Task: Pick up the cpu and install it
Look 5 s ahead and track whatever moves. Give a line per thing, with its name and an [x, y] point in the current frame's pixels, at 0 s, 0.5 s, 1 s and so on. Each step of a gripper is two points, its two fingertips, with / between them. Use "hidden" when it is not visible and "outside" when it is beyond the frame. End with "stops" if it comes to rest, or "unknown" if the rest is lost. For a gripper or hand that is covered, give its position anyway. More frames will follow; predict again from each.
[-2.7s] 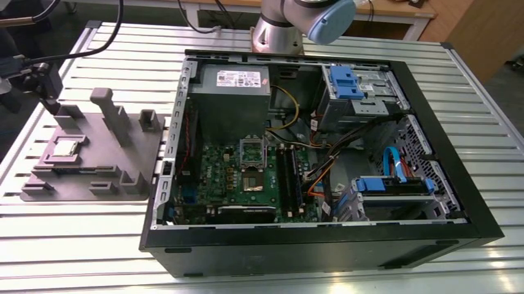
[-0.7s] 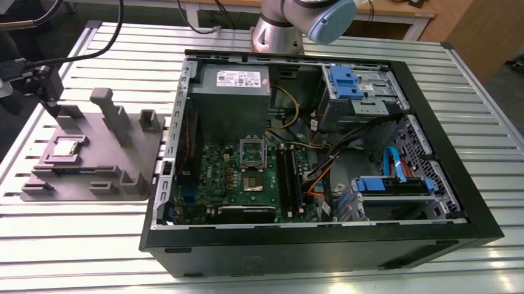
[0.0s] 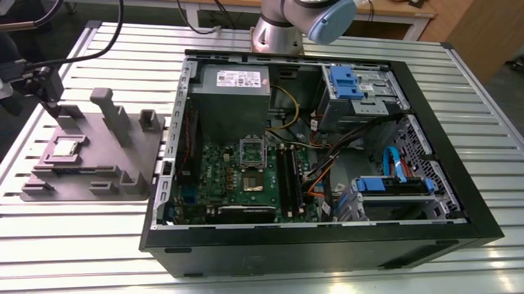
gripper: [60, 121]/[25, 121] [60, 121]/[26, 121] [60, 123]/[26, 122] [61, 125]/[27, 125] [64, 126]/[30, 126] [64, 126]/[31, 126] [64, 127]/[31, 126] [64, 127]/[31, 126] [69, 127]/[36, 127] [72, 130]/[39, 130] [75, 134]/[42, 133]

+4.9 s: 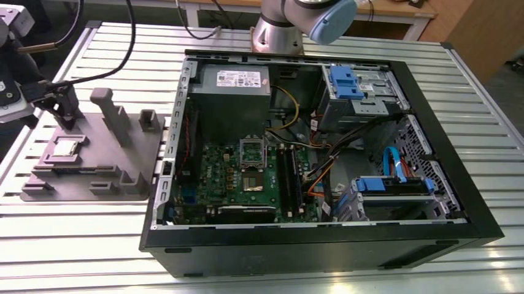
gripper: [74, 133]/[42, 133] [76, 137]/[45, 135] [77, 141]/[46, 139] [79, 143]/[48, 143] [81, 146]/[51, 145] [82, 148]/[51, 147] [82, 148]/[52, 148] stops

